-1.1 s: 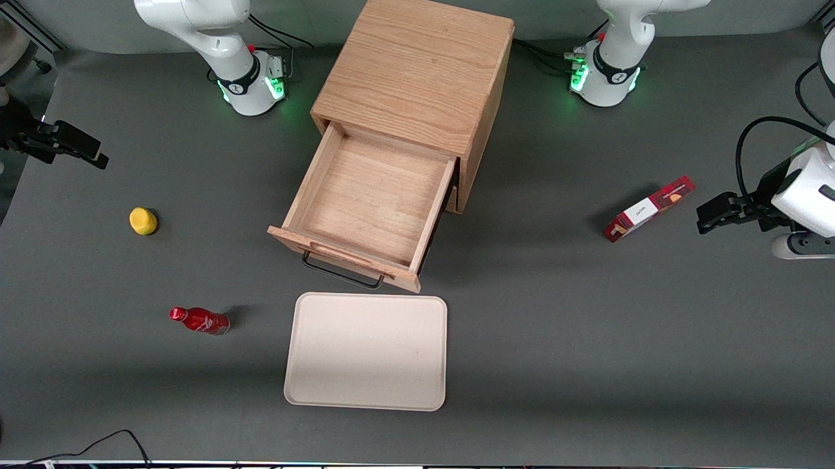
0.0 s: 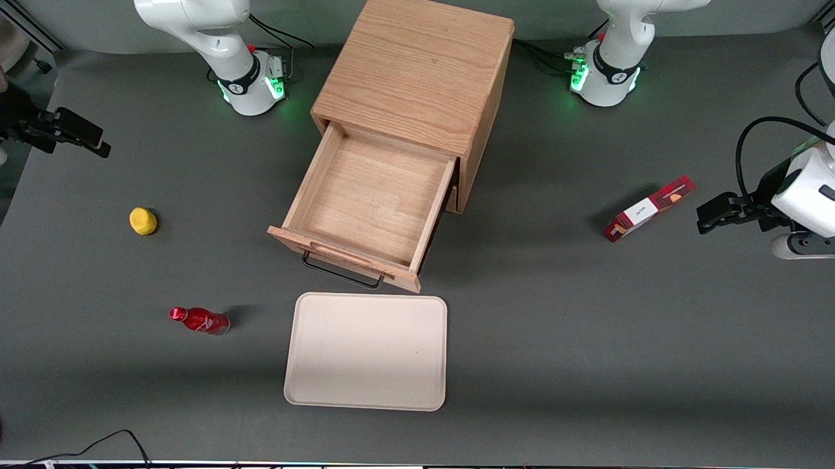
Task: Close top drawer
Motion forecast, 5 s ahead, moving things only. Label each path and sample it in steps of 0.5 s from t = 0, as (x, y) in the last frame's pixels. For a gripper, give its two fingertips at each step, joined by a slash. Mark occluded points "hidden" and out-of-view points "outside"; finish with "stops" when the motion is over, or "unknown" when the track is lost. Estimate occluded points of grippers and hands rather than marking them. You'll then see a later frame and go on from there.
gripper: (57, 150)/(107, 154) (67, 151)/(114, 150) (145, 189)/(193, 174) (222, 262)/(263, 231) (241, 288)/(266, 243) (265, 304)/(285, 263) (277, 311)/(299, 274) (298, 310)/(319, 273) (306, 310)/(326, 274) (312, 308)/(331, 272) (321, 304)/(338, 267)

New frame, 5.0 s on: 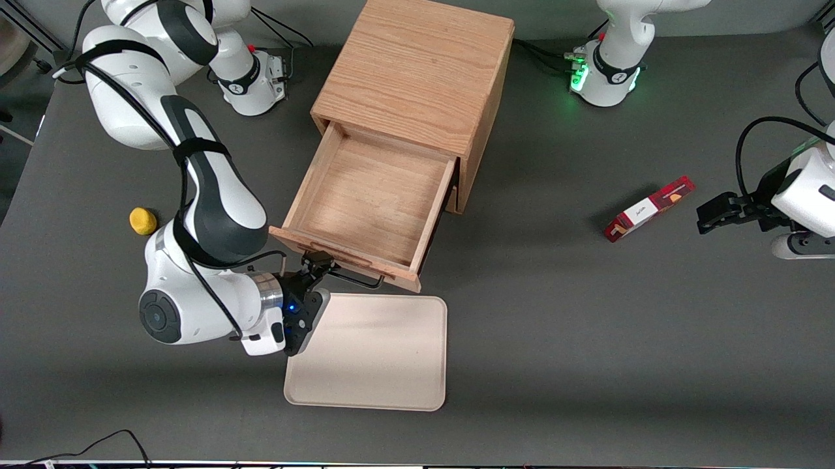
wooden top drawer: (369, 203) (371, 198) (377, 183) (383, 166) (390, 150) (398, 129) (407, 105) (411, 97) stops
gripper: (321, 303)/(338, 267) (331, 297)/(348, 262) (347, 282)/(361, 246) (350, 261)/(364, 225) (356, 243)/(368, 206) (366, 224)/(377, 186) (379, 205)/(389, 166) (390, 193)/(399, 154) (382, 190)/(392, 149) (331, 149)/(356, 102) (125, 122)/(181, 99)

